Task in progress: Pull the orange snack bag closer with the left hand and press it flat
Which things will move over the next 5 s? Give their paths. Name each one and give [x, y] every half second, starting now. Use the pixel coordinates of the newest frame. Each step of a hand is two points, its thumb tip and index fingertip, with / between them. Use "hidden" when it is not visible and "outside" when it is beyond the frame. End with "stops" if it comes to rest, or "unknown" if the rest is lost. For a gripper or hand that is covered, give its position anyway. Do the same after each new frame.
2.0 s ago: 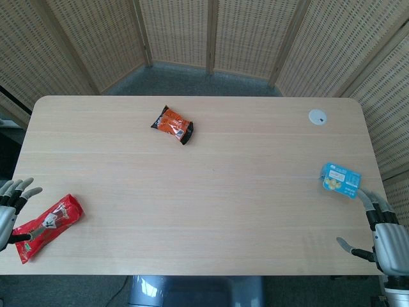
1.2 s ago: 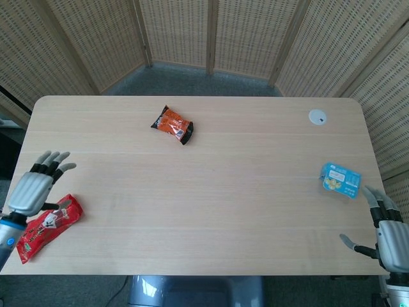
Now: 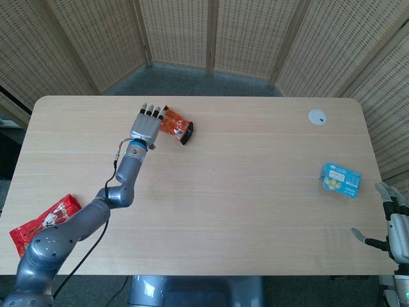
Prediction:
orange snack bag: [173, 125] [173, 125] [174, 126] [166, 126] [162, 125] [163, 127] [165, 130] [170, 136] [173, 139] stops
left robot hand: [154, 147]/[166, 111] [163, 149]/[173, 114] [167, 158]/[178, 122] [154, 159]/[166, 124] [147, 153]/[160, 118] [153, 156]/[166, 120] [153, 165]/[167, 130] [143, 188]/[158, 157] [140, 191]/[155, 161] [166, 165]/[183, 130] [172, 161]/[185, 126]

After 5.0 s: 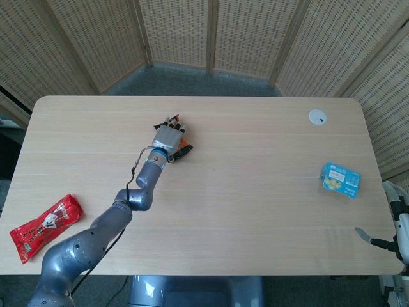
orange snack bag: [173, 139] [168, 143] [165, 152] [165, 152] [165, 154] [157, 162] [152, 165] [154, 167] [152, 174] [151, 176] [154, 175]
left robot hand: [172, 161]/[185, 126] [164, 171]/[180, 141] [136, 191]/[153, 160] [142, 175]/[165, 141] [148, 180]/[170, 147] [130, 191]/[153, 157] [122, 193]/[143, 158] [140, 189]/[160, 155] [128, 195]/[149, 161] [129, 196]/[152, 164] [134, 196]/[159, 165]

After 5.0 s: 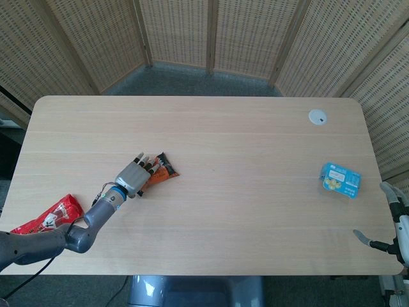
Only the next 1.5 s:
orange snack bag: [154, 175] [159, 173] [158, 173] [168, 157]
left robot hand: [134, 196]/[159, 165] [146, 189]/[162, 169] [149, 185]/[164, 164] [157, 169]/[171, 146]

